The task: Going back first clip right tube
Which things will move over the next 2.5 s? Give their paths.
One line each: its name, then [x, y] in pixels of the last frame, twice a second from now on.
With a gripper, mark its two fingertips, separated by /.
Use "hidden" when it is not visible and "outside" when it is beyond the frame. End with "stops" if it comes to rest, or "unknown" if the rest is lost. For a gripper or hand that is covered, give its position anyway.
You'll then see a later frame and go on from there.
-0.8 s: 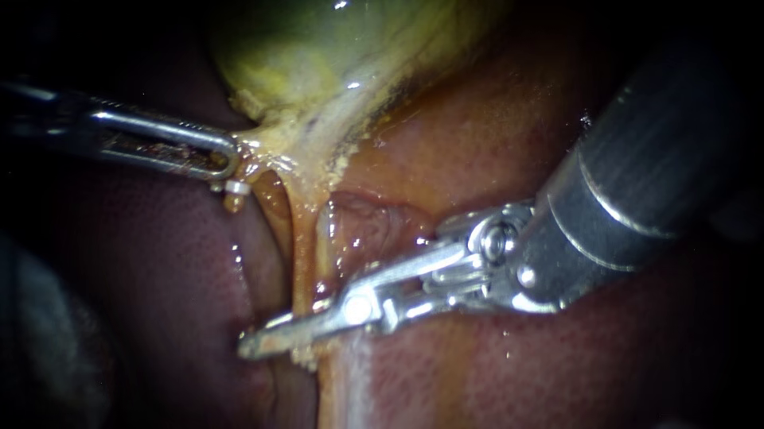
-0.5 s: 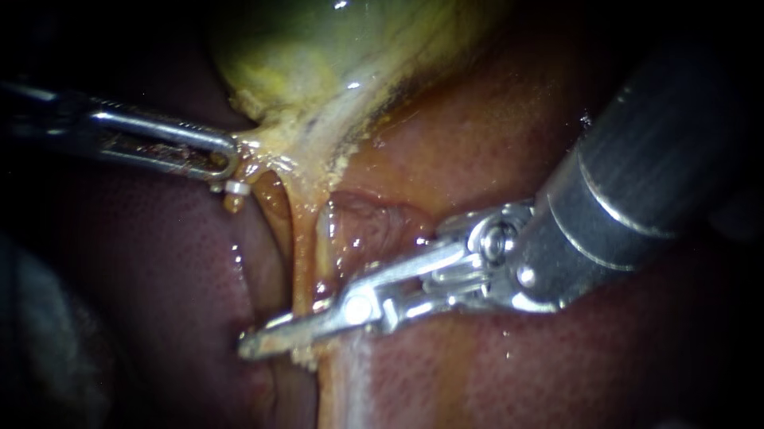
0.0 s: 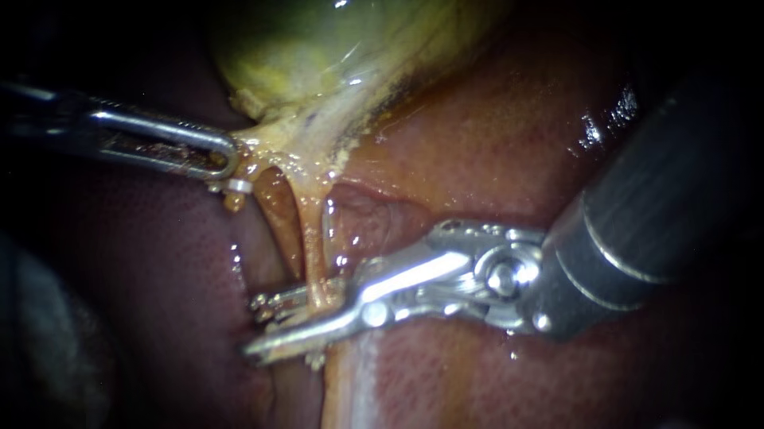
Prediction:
white surgical clip: [298, 323] [311, 316] [323, 310] stops
right gripper: [245, 354]/[253, 305] [283, 341]/[293, 277] [321, 329]/[333, 250] [368, 314]/[376, 232] [417, 299]/[420, 216] [466, 284]/[463, 200]

